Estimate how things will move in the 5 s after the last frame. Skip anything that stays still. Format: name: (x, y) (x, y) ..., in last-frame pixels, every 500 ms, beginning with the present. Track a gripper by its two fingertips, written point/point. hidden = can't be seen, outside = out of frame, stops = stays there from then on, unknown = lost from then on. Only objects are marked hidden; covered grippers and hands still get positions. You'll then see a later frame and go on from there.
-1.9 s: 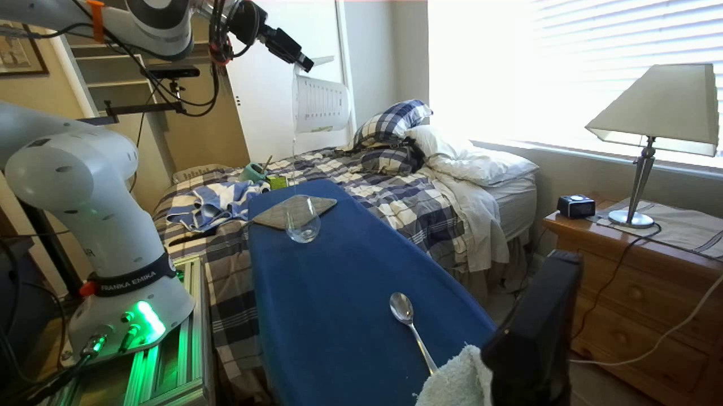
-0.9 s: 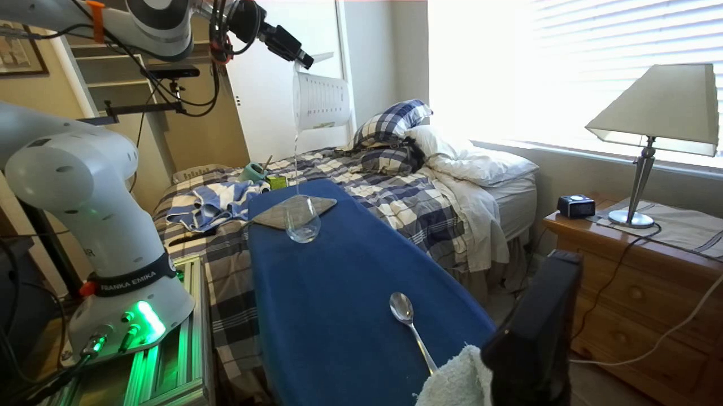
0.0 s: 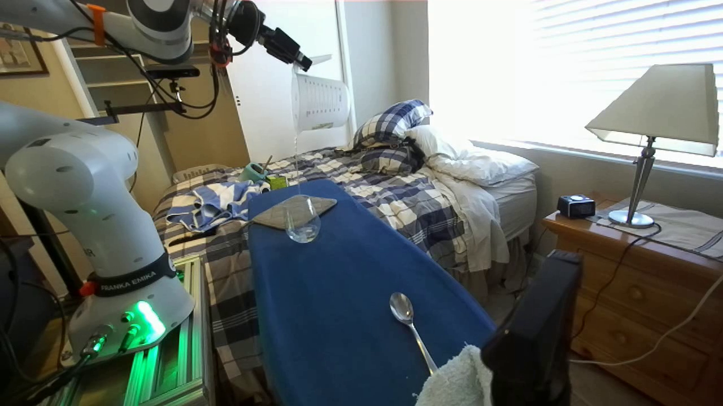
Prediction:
translucent plastic measuring jug: (321, 100) (320, 101) (320, 100) (320, 100) (320, 101) (320, 103) (321, 107) (322, 113) (324, 118) (325, 132) (324, 148)
gripper: (311, 66)/(308, 68) (310, 66)/(308, 68) (310, 65)/(308, 67) (310, 66)/(308, 67) (310, 67)/(307, 68) (309, 68)/(307, 69) (309, 71)/(307, 72) (309, 77)/(308, 78) (316, 81)/(315, 81) (325, 97)/(326, 95) (328, 113)/(331, 109)

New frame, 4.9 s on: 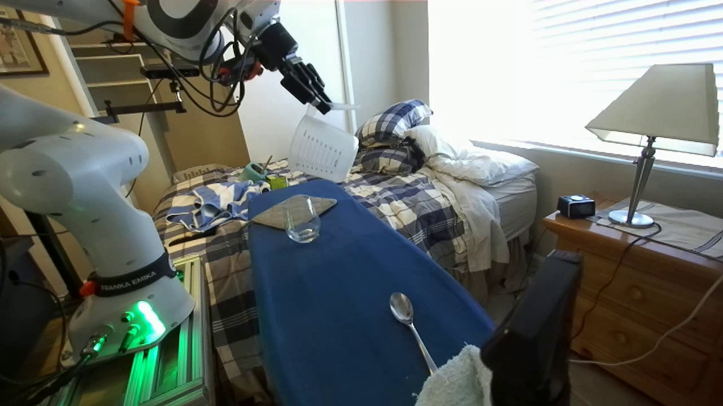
translucent plastic measuring jug: (324, 148) (324, 148) (328, 164) (332, 182) (334, 198) (331, 208) (329, 219) (327, 228) (326, 236) (325, 243) (327, 252)
gripper: (328, 112)/(331, 109) (328, 113)/(331, 110) (340, 139)/(347, 135) (341, 162)/(351, 157) (348, 174)/(360, 169) (345, 193)/(358, 187) (338, 206)/(352, 201) (336, 216)/(350, 211) (333, 226)/(348, 222) (321, 230)/(357, 221) (318, 225)/(367, 213)

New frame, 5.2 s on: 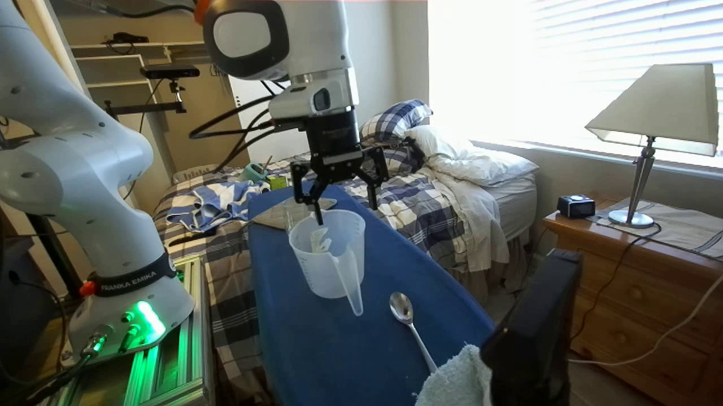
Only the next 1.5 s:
gripper: (322, 223)/(371, 209) (334, 204)/(380, 189) (319, 171)/(354, 159) (302, 148)/(325, 137)

